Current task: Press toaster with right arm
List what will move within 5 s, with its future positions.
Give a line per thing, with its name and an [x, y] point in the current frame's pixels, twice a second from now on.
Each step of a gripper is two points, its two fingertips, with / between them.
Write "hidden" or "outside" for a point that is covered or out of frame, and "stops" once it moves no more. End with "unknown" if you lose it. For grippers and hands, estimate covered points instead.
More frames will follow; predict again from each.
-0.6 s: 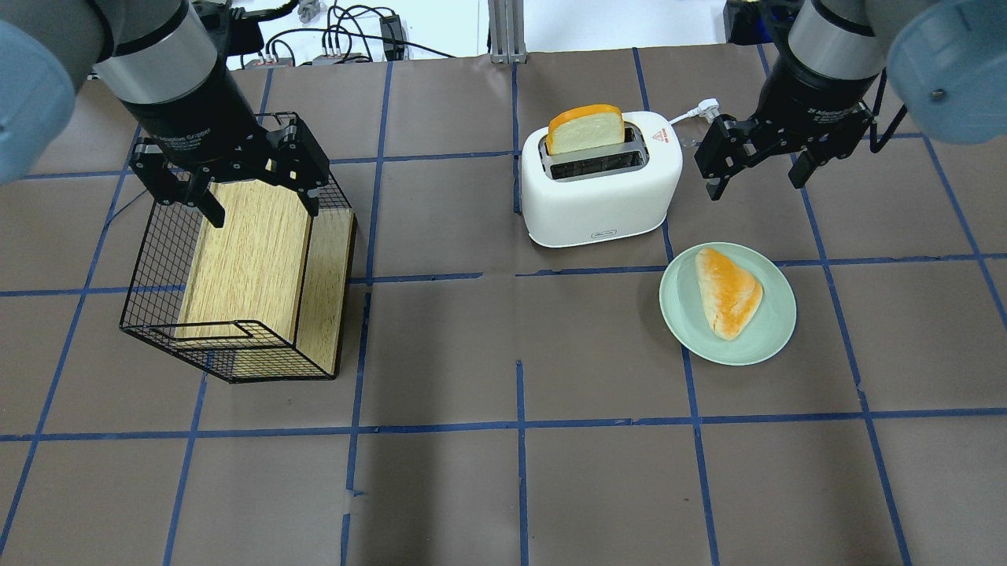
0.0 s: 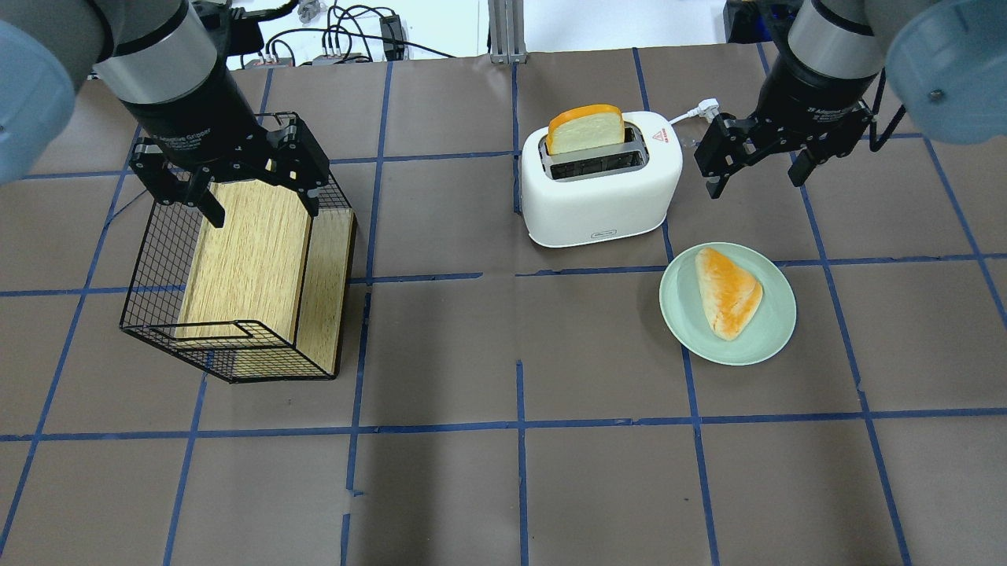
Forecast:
robot's right gripper: [715, 192]/[790, 181] [721, 177]/[784, 169] [746, 121]/[758, 122] [714, 98]/[714, 98] [686, 125]/[686, 125] [687, 132]/[687, 132] [686, 140]/[686, 140] [687, 144]/[687, 144] [685, 156]/[686, 156] [681, 166]/[682, 166] [678, 169]/[678, 169]

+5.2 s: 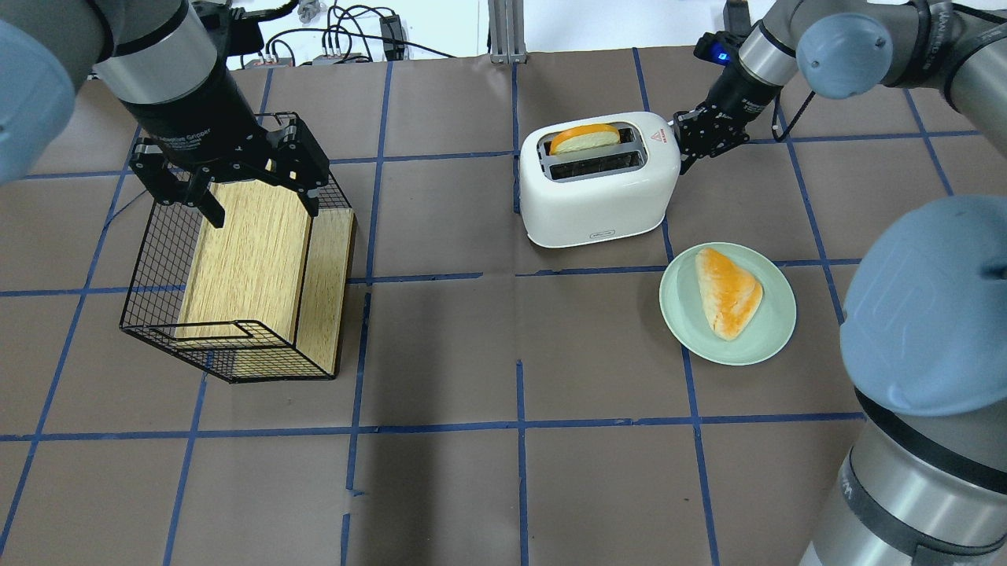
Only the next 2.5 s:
robot's right gripper: [677, 170]/[678, 170] [686, 159]/[687, 159] [715, 136]/[758, 128] [720, 115]/[785, 95] [733, 198]/[804, 179] [740, 216]/[814, 196]

